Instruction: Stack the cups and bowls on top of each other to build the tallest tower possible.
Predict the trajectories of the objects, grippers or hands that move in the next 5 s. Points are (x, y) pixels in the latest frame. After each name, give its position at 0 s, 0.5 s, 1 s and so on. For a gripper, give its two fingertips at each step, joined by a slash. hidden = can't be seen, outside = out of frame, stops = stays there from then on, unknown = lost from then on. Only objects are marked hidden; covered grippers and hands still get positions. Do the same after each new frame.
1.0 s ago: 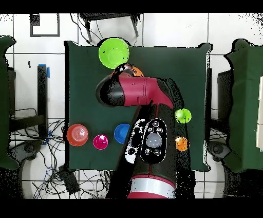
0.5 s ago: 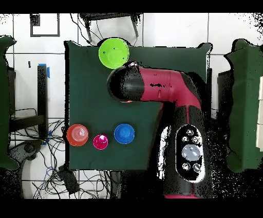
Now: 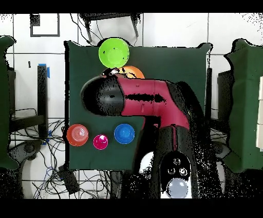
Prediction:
gripper: (116, 76)/(124, 84) (90, 85)/(98, 90) (91, 91)/(100, 95) (116, 92)/(124, 96) (123, 99)/(130, 103) (126, 107)/(133, 111) (129, 108)/(136, 112) (130, 107)/(137, 111) (128, 115)/(135, 120) (125, 122)/(131, 127) (119, 125)/(125, 131)

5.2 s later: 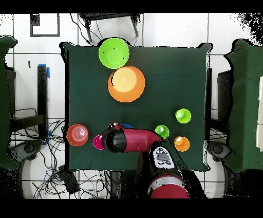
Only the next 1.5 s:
gripper: (118, 126)/(124, 131) (112, 125)/(118, 130) (113, 127)/(119, 131) (115, 129)/(121, 133)

